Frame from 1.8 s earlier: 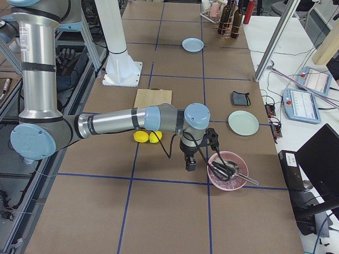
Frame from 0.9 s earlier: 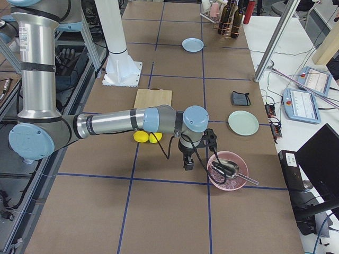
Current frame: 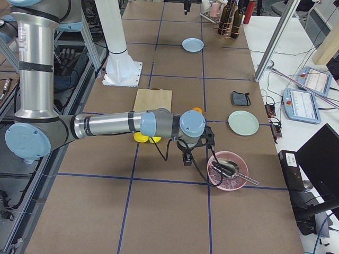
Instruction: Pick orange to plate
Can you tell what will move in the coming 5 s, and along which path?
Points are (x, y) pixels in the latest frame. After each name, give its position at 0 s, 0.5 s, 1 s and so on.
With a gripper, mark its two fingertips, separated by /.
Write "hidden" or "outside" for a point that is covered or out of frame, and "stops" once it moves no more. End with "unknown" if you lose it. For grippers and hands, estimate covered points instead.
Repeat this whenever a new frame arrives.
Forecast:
light blue plate: (193, 45) (193, 45) (193, 45) (193, 46) (194, 51) (195, 57) (190, 68) (187, 74) stops
robot's left gripper: (187, 16)/(184, 18) (187, 33)/(186, 36) (188, 38)/(188, 41) (189, 40)/(189, 42) (191, 42)/(191, 42) (194, 49)/(194, 49) (186, 63)/(186, 64) (184, 69)/(184, 69) (183, 69)/(184, 69) (183, 65)/(185, 68) (183, 64)/(185, 68)
robot's right gripper: (182, 142)/(185, 160) (183, 139)/(188, 157) (183, 139)/(188, 157) (182, 140)/(187, 157) (182, 140)/(187, 158) (182, 140)/(187, 157) (182, 139)/(187, 157) (185, 134)/(191, 150) (193, 118)/(199, 134) (195, 103)/(200, 117) (195, 102)/(198, 113)

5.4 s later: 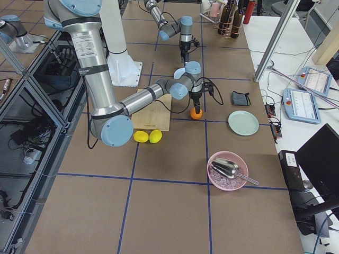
orange: (196, 113) (196, 113) (196, 113) (196, 113) (196, 112) (191, 90) (187, 75) stops
robot's left gripper: (182, 64)/(185, 68) (182, 64)/(185, 67) (182, 64)/(185, 67) (182, 63)/(184, 66) (182, 62)/(184, 65) (179, 55)/(181, 57) (176, 50)/(178, 52) (176, 50)/(178, 52) (176, 50)/(178, 52) (176, 50)/(178, 52) (175, 47)/(177, 49)
robot's right gripper: (196, 103)/(198, 113) (196, 104)/(198, 115) (196, 107)/(198, 117) (197, 108)/(198, 119) (197, 105)/(198, 114) (193, 82)/(192, 90) (188, 71)/(186, 79) (187, 72)/(185, 79) (187, 73)/(186, 81) (188, 71)/(186, 80) (187, 66)/(185, 77)

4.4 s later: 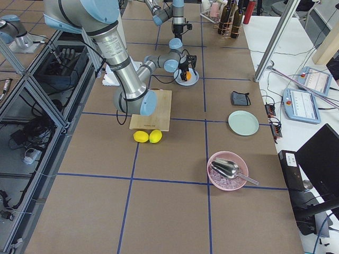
robot's left gripper: (176, 50)/(178, 52) (176, 48)/(178, 50) (175, 39)/(176, 41) (183, 23)/(181, 26) outside/(185, 4) outside outside outside outside outside outside
robot's right gripper: (188, 72)/(186, 81) (187, 67)/(185, 77) (191, 71)/(188, 82) (195, 105)/(196, 119) (189, 135)/(193, 152) (182, 143)/(187, 161) (182, 144)/(186, 162) (183, 147)/(188, 165) stops

